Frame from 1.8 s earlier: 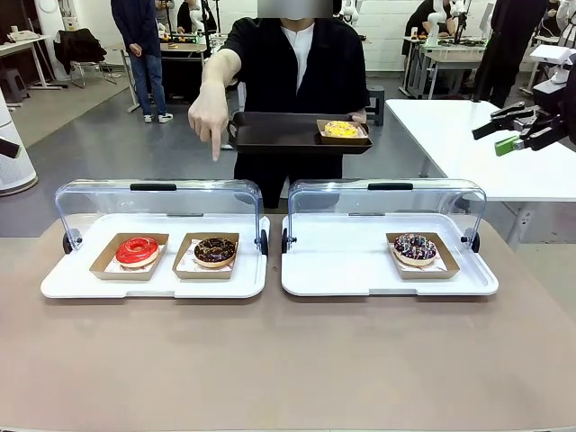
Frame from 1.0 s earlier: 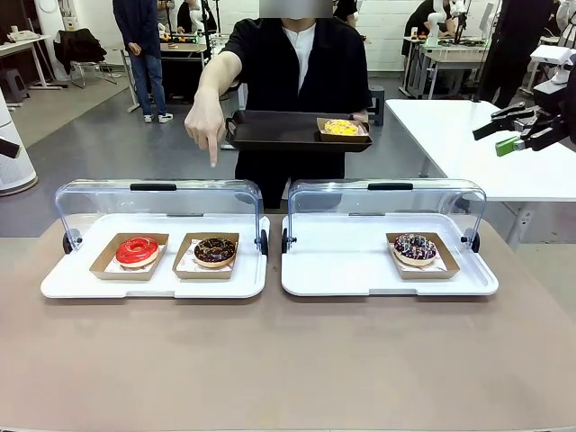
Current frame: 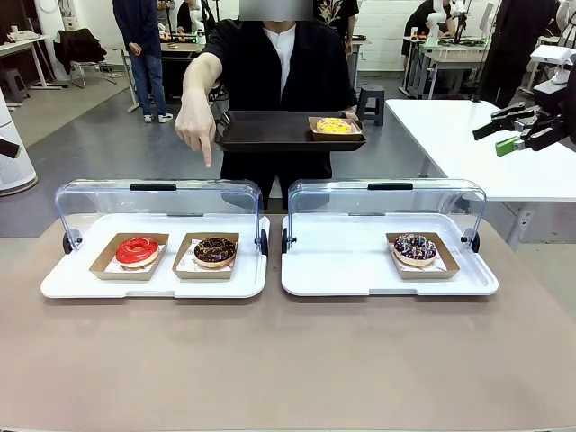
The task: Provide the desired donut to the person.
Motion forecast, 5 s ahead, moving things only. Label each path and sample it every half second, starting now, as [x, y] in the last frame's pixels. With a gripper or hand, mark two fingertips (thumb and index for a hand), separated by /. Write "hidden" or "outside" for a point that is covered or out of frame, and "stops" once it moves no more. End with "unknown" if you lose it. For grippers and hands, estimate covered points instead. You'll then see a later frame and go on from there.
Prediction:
robot's left gripper: outside/[19, 155] [1, 153]/[22, 133] [46, 160]/[78, 140] [111, 184]/[137, 164] [154, 210]/[173, 184] [155, 220]/[175, 194] [155, 219]/[175, 193] [162, 223]/[184, 196] [185, 254]/[211, 227] [189, 270]/[209, 244] [182, 278]/[198, 252]

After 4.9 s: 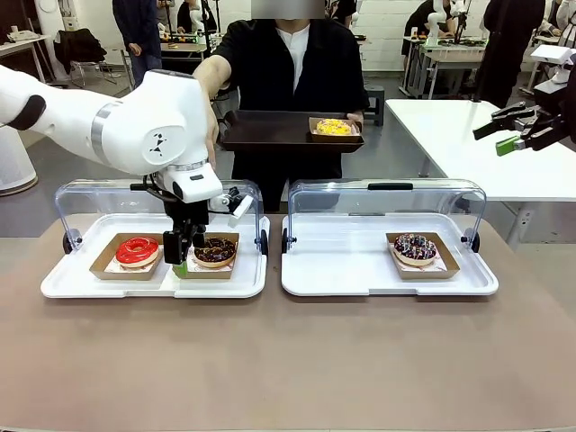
chocolate donut with yellow sprinkles in paper box: [207, 256] [207, 256] [207, 256] [207, 256] [207, 256] [207, 256] [208, 255] [209, 254] [208, 254] [203, 257] [184, 213]
hand on the left: [214, 144]/[214, 169] [214, 144]/[214, 170] [214, 145]/[213, 171] [212, 146]/[212, 172] [212, 147]/[212, 173] [212, 147]/[212, 173] [213, 146]/[212, 172] [213, 140]/[213, 165] [213, 118]/[211, 133] [222, 115]/[214, 128] [224, 120]/[218, 133]
robot's left gripper: [183, 275]/[200, 249] [174, 283]/[189, 255] [174, 285]/[189, 257] [171, 286]/[182, 259] [175, 285]/[185, 258] [177, 284]/[186, 257] [185, 280]/[187, 273] [186, 279]/[188, 272] [186, 275]/[187, 275] [172, 269]/[173, 269] [145, 242]/[146, 241]

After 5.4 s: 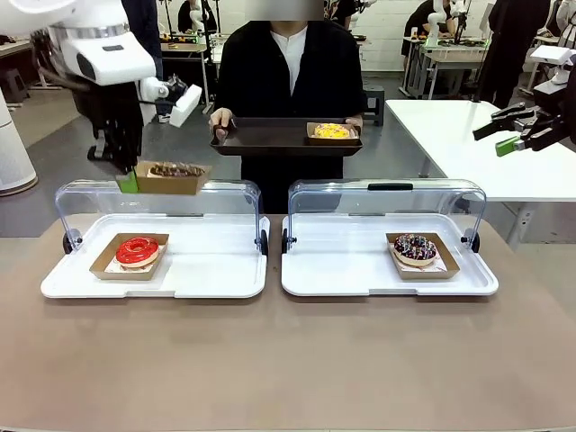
chocolate donut with yellow sprinkles in paper box: [169, 177] [169, 164] [170, 164] [170, 164] [176, 136] [200, 114] [219, 122] [230, 136] [234, 144] [233, 148] [232, 149]
black serving tray: [286, 137] [284, 136] [283, 142] [283, 152] [276, 156] [274, 155] [272, 154] stops
yellow donut in paper box: [333, 133] [330, 133] [331, 139] [334, 149] [332, 156] [329, 153] [327, 153] [326, 151] stops
hand on the left: [225, 124]/[220, 138] [222, 125]/[218, 138] [215, 129]/[209, 141] [206, 136]/[198, 148] [203, 133]/[194, 146] [200, 137]/[192, 150] [198, 136]/[190, 151] stops
robot's left gripper: [132, 188]/[132, 187] [135, 172]/[135, 171] [135, 172]/[136, 171] [135, 171]/[136, 171] [140, 141]/[140, 141] [168, 122]/[168, 122] [194, 128]/[194, 127] [205, 143]/[206, 143] [209, 151]/[211, 147] [208, 151]/[214, 142] [206, 151]/[214, 136]

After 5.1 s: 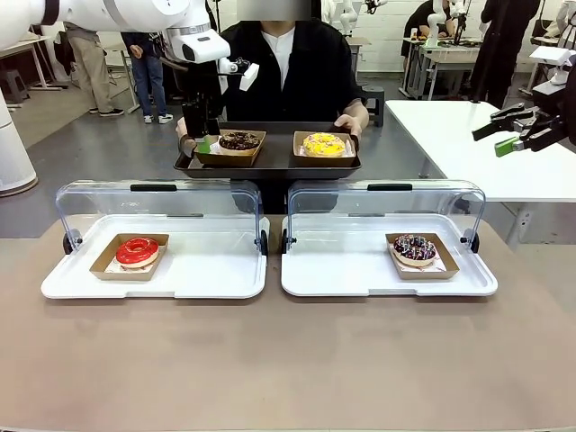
chocolate donut with yellow sprinkles in paper box: [231, 149] [230, 149] [228, 149] [226, 146] [234, 140] [272, 135] [329, 134] [389, 135] [438, 137] [482, 141] [500, 152]
black serving tray: [268, 151] [267, 151] [265, 151] [263, 149] [270, 144] [304, 139] [353, 135] [400, 132] [435, 132] [468, 135] [488, 146]
yellow donut in paper box: [324, 149] [323, 149] [321, 149] [319, 146] [323, 141] [350, 133] [388, 127] [423, 122] [443, 121] [462, 122] [474, 131]
hand on the left: [194, 133]/[187, 149] [193, 133]/[186, 149] [192, 134]/[184, 149] [191, 132]/[184, 146] [198, 128]/[192, 141] [232, 127]/[231, 138] [287, 129]/[290, 139] [352, 132]/[354, 142] [415, 142]/[413, 150] [471, 153]/[467, 159] [491, 166]/[496, 175]
hand on the right: [336, 123]/[356, 136] [335, 123]/[355, 135] [332, 124]/[351, 136] [330, 123]/[350, 134] [333, 120]/[352, 129] [350, 117]/[367, 123] [373, 113]/[389, 117] [393, 109]/[410, 113] [404, 112]/[420, 115] [418, 117]/[433, 118] [436, 125]/[451, 125]
robot's left gripper: [205, 151]/[214, 134] [205, 147]/[215, 130] [158, 139]/[172, 119] [71, 175]/[84, 147] [26, 172]/[46, 148] [35, 172]/[54, 145] [44, 171]/[62, 149] stops

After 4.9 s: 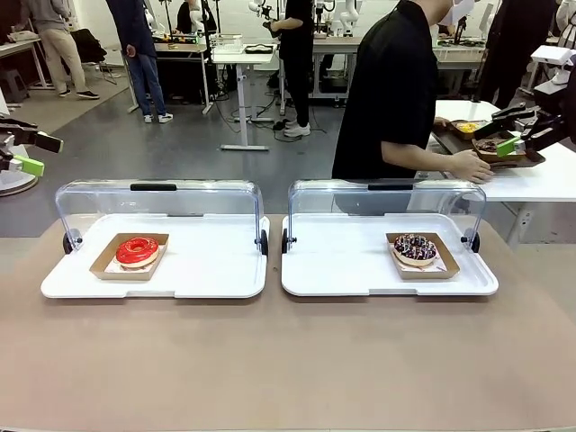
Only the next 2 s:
chocolate donut with yellow sprinkles in paper box: [498, 150] [507, 157] stops
yellow donut in paper box: [472, 130] [482, 138] stops
hand on the left: [490, 166]/[493, 175] [499, 169]/[507, 178] stops
hand on the right: [436, 123]/[450, 123] [437, 131]/[457, 130] stops

